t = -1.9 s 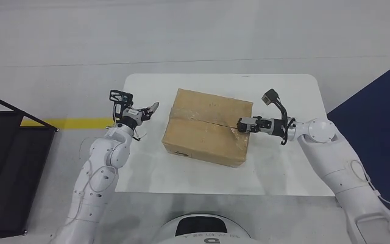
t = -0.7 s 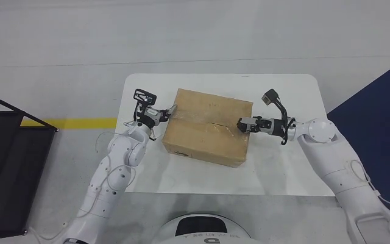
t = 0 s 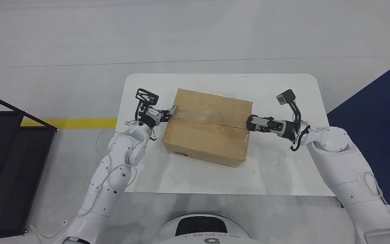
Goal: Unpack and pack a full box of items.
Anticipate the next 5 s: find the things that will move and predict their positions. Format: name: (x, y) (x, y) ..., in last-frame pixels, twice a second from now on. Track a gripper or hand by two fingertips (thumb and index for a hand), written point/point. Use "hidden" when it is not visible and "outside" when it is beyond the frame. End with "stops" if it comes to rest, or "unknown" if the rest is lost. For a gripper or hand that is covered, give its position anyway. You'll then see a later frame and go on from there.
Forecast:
robot's right gripper: (253, 121)/(247, 121) (271, 130)/(265, 127) (241, 155)/(247, 135) (231, 146)/(240, 133) (243, 131)/(243, 131) (249, 124)/(261, 117) (254, 117)/(262, 119) (254, 117)/(255, 121) (257, 123)/(257, 123) (256, 129)/(256, 129) (256, 130)/(256, 131)

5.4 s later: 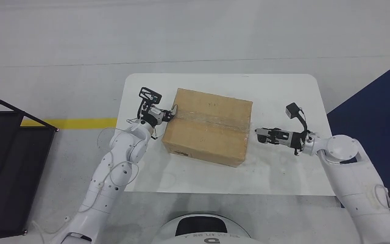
robot's left gripper: (150, 94)/(180, 108) (150, 94)/(180, 108) (150, 94)/(180, 108) (150, 94)/(180, 108) (154, 92)/(183, 110) (164, 92)/(191, 113) (167, 91)/(195, 111) (147, 89)/(179, 105) (152, 91)/(183, 108) stops
robot's right gripper: (255, 130)/(257, 134) (271, 116)/(269, 125) (275, 111)/(267, 118) (250, 106)/(243, 110) (220, 112)/(222, 116) (201, 114)/(205, 119) (184, 116)/(194, 122) (173, 108)/(191, 118) (170, 104)/(188, 117) (186, 104)/(202, 120) (208, 104)/(220, 124)

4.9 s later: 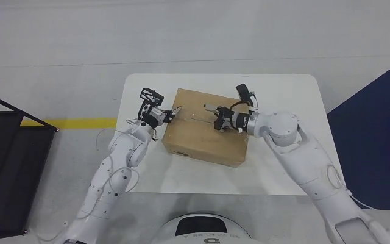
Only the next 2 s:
robot's left gripper: (152, 91)/(183, 108) (152, 91)/(183, 108) (152, 91)/(183, 108) (152, 91)/(183, 108) (125, 89)/(160, 100)
robot's right gripper: (204, 104)/(217, 123) (229, 103)/(235, 125) (255, 106)/(254, 130) (270, 103)/(257, 125) (273, 93)/(267, 110)

